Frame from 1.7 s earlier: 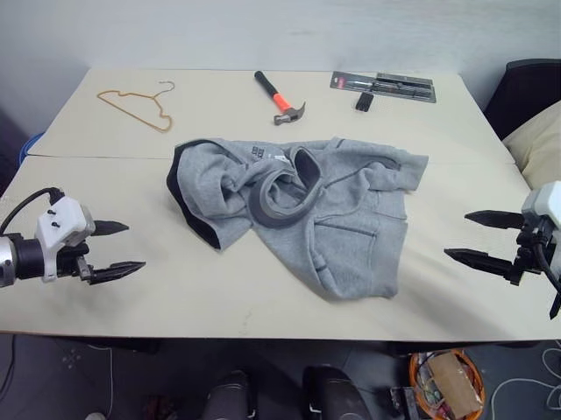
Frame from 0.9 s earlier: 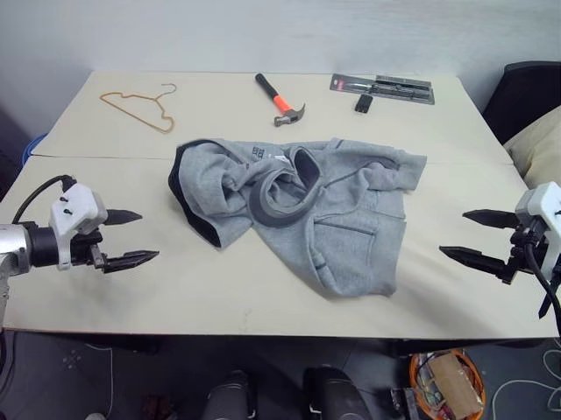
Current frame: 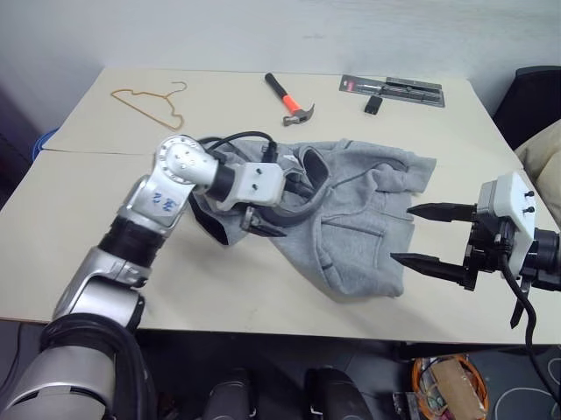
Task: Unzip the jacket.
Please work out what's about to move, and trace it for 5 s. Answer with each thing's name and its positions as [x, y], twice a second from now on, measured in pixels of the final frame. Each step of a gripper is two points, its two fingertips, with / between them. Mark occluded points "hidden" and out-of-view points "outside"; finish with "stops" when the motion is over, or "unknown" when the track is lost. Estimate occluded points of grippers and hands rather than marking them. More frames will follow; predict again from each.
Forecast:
grey zip-up jacket: [310, 207] [310, 207] [310, 207] [299, 205] [293, 205] [296, 206] [303, 207] [314, 209] [326, 210] stops
grey sun visor: [295, 188] [282, 170] [270, 151] [153, 154] [26, 194] [19, 218] stops
left gripper: [312, 194]/[287, 234] [295, 179]/[281, 209] [278, 163]/[274, 184] [163, 161]/[167, 174] [40, 197]/[49, 208] [63, 193]/[89, 212] [113, 190]/[141, 216] [159, 210]/[173, 241] [204, 230]/[206, 266] [215, 221]/[215, 255] [213, 207]/[217, 239]
right gripper: [406, 210]/[390, 255] [407, 207]/[388, 253] [407, 205]/[385, 251] [391, 203]/[371, 250] [363, 205]/[348, 251] [362, 235]/[350, 280] [389, 256]/[379, 293] [425, 258]/[416, 282] [462, 260]/[454, 272] [452, 257]/[446, 266] [442, 257]/[436, 267]

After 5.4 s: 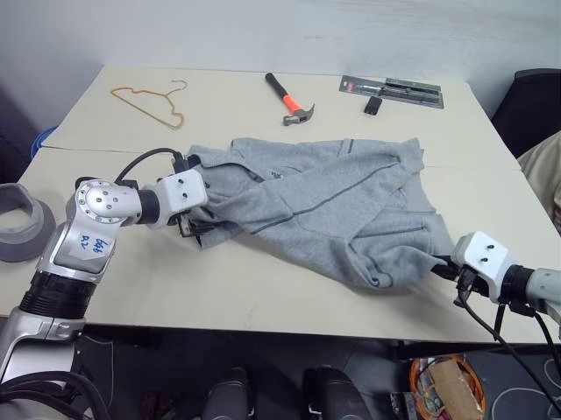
grey zip-up jacket: [322, 207] [322, 211] [324, 229] [316, 257] [312, 255] [311, 258] [308, 257] [310, 257] [309, 264] [311, 271] [309, 267]
left gripper: [211, 196]/[218, 226] [207, 215]/[206, 223] [168, 221]/[166, 228] [180, 289]/[174, 303] [190, 258]/[177, 298] [200, 226]/[189, 272] [224, 201]/[222, 246] [227, 204]/[225, 249] [232, 207]/[226, 251] stops
right gripper: [434, 257]/[428, 267] [436, 269]/[430, 278] [487, 299]/[481, 312] [457, 293]/[454, 313] [444, 249]/[433, 281] [387, 193]/[392, 201] [367, 190]/[370, 197] [364, 220]/[368, 228] [381, 363]/[384, 369] [393, 360]/[392, 368] [353, 249]/[346, 263]

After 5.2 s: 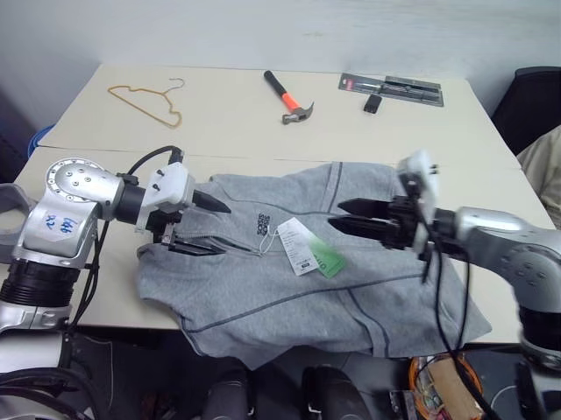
white and green hang tags: [309, 249] [309, 249] [305, 248] [303, 248] [304, 247] [303, 247] [300, 243] [300, 243] [303, 248] [302, 246] [306, 237]
left gripper: [231, 212]/[226, 252] [238, 214]/[233, 254] [242, 219]/[236, 258] [246, 220]/[238, 259] [247, 219]/[238, 258] [246, 219]/[238, 258] [246, 219]/[239, 257] [247, 217]/[239, 255] [247, 216]/[238, 255] stops
right gripper: [337, 205]/[327, 220] [319, 219]/[300, 229] [317, 235]/[300, 260] [318, 239]/[307, 275] [315, 236]/[310, 275] [307, 237]/[303, 275] [297, 228]/[296, 268] [300, 229]/[301, 261] [321, 240]/[315, 271] [308, 237]/[297, 271] [309, 224]/[300, 259]

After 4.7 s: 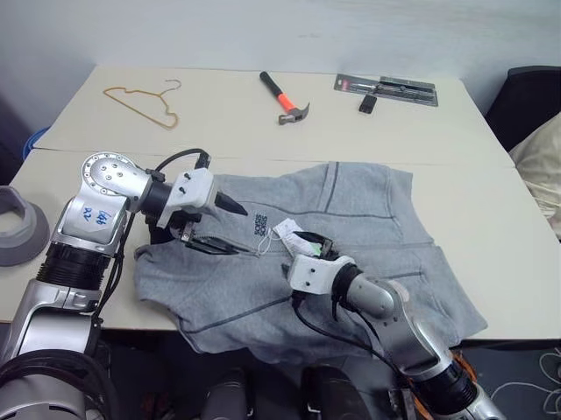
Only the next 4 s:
white and green hang tags: [300, 242] [309, 234] [302, 230] [302, 228] [311, 224] [373, 207] [449, 186] [507, 159] [480, 163]
left gripper: [248, 213]/[239, 252] [252, 213]/[243, 252] [252, 213]/[243, 252] [251, 213]/[242, 252] [249, 213]/[240, 251] [247, 220]/[242, 255] [247, 224]/[246, 256] stops
right gripper: [293, 232]/[281, 265] [320, 219]/[312, 255] [309, 216]/[304, 251] [311, 220]/[306, 241] [302, 227]/[302, 233] [363, 209]/[362, 215] [440, 189]/[439, 195] [511, 167]/[510, 173] [491, 170]/[490, 175]

